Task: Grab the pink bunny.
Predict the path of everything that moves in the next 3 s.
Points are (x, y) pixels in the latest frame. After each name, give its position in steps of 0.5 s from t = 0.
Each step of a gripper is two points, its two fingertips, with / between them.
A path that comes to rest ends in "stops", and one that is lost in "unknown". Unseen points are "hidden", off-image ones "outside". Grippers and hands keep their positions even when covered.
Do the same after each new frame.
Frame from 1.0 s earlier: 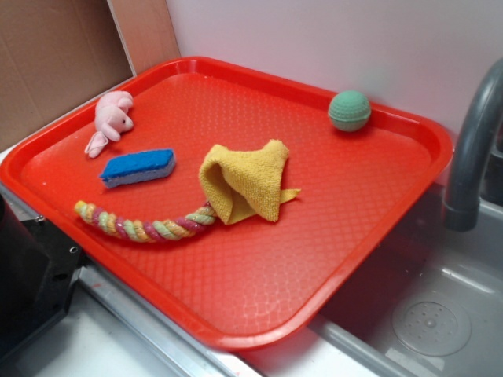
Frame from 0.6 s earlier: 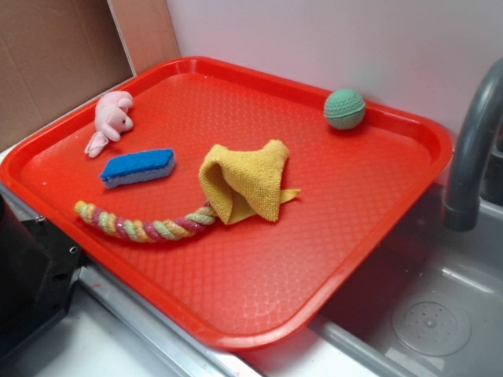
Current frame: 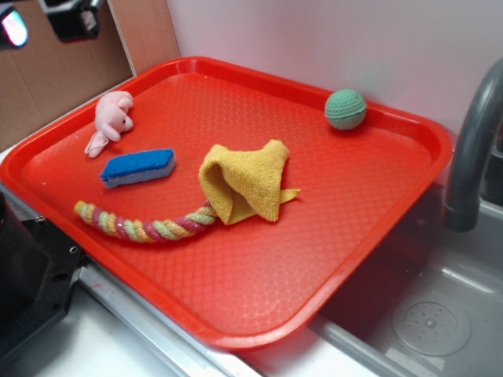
pink plush bunny: (112, 119) (112, 119) (112, 119) (105, 114) (79, 81) (69, 37) (89, 13)
black robot gripper: (15, 46)/(77, 40) (35, 77)/(93, 74) (75, 107)/(128, 108) (88, 113)/(133, 115) (69, 82)/(108, 87) (69, 40)/(105, 49) (102, 20)/(134, 31)

